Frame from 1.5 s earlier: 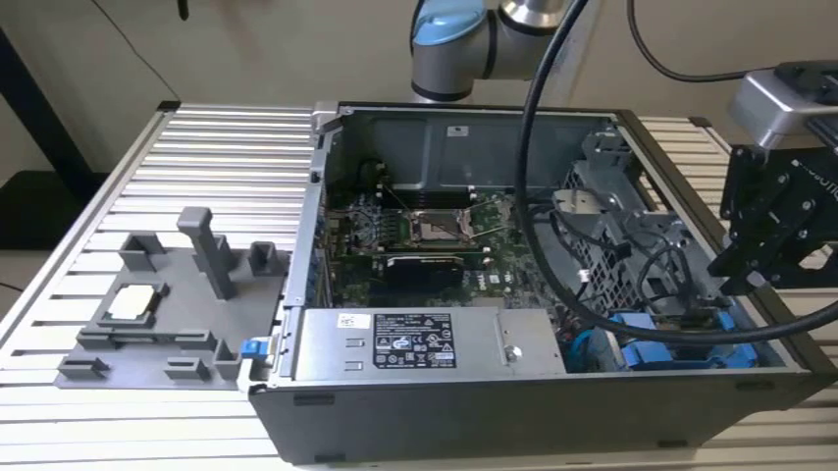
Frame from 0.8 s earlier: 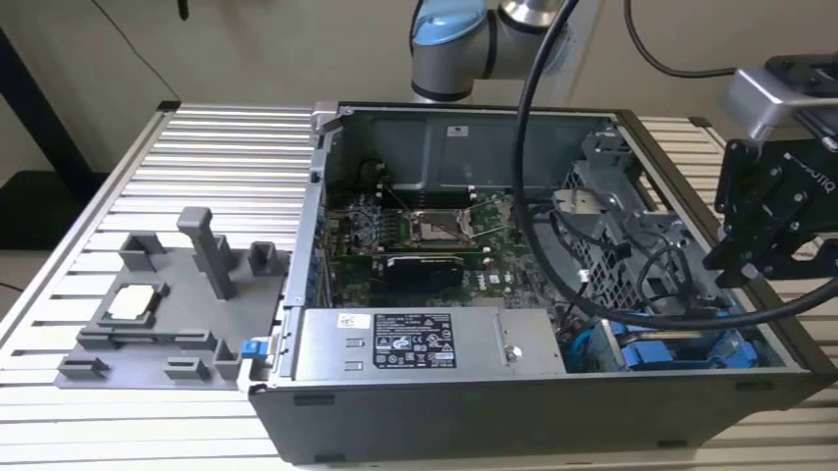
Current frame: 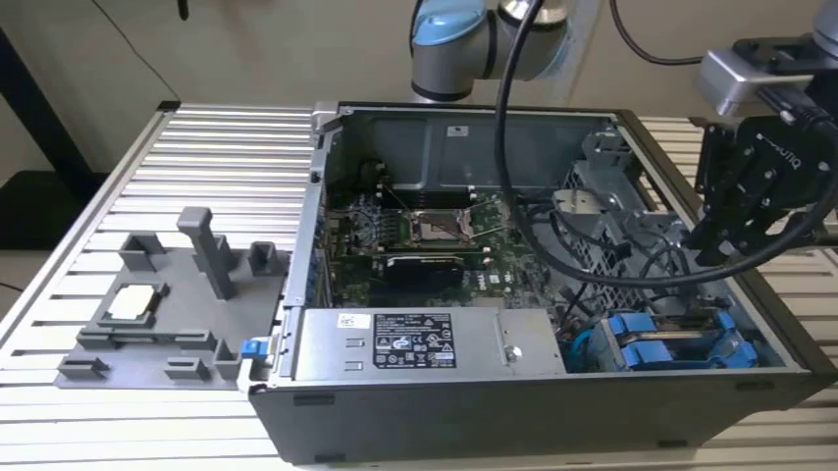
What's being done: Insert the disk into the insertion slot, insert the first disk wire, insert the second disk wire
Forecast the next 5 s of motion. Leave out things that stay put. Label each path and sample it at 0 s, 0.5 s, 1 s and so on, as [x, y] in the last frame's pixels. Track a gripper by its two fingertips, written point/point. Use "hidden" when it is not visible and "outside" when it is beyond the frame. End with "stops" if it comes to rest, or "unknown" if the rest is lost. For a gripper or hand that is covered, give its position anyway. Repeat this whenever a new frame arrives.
gripper: [696, 245]/[706, 259] [686, 238]/[695, 252] [669, 237]/[678, 251] [651, 236]/[659, 251] [634, 236]/[642, 250] [632, 240]/[641, 254] [626, 239]/[634, 252] [618, 237]/[626, 250] [611, 232]/[618, 245] [613, 236]/[621, 248] [612, 239]/[621, 251]

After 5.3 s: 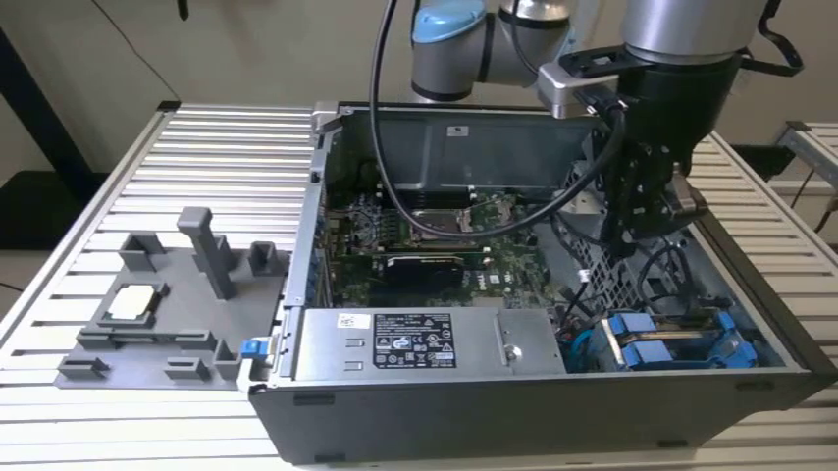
black disk wire with connector: [593, 241] [596, 238] [596, 239] [597, 241] [604, 246] [610, 253] [618, 259] [626, 265] [634, 271] [641, 276] [646, 280]
gripper: [612, 240]/[621, 252] [614, 244]/[618, 250] [615, 245]/[618, 250] [616, 247]/[620, 252] [625, 257]/[628, 262] [634, 269]/[638, 274] [643, 279]/[647, 285] [654, 285]/[658, 291] [664, 287]/[668, 293] [674, 291]/[679, 296] [683, 295]/[688, 301]

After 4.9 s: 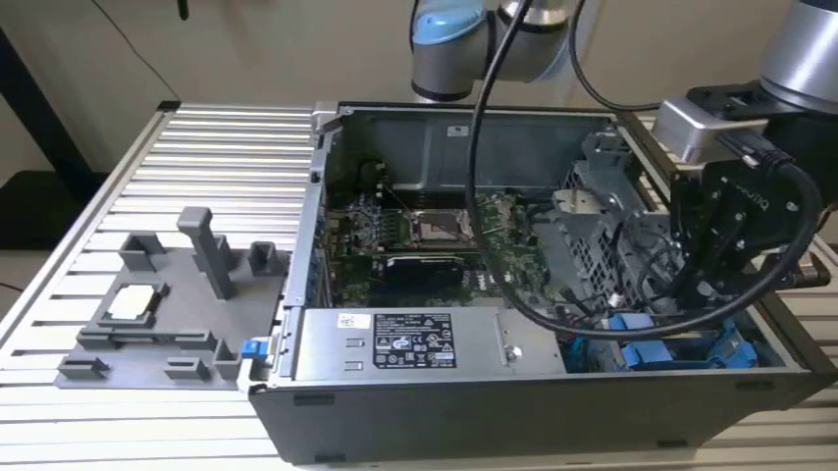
gripper: [682, 294]/[687, 300] [688, 302]/[693, 308] [691, 309]/[696, 315] [684, 298]/[688, 304] [677, 286]/[681, 293] [677, 287]/[680, 293] [679, 289]/[682, 295] [679, 292]/[683, 299] stops

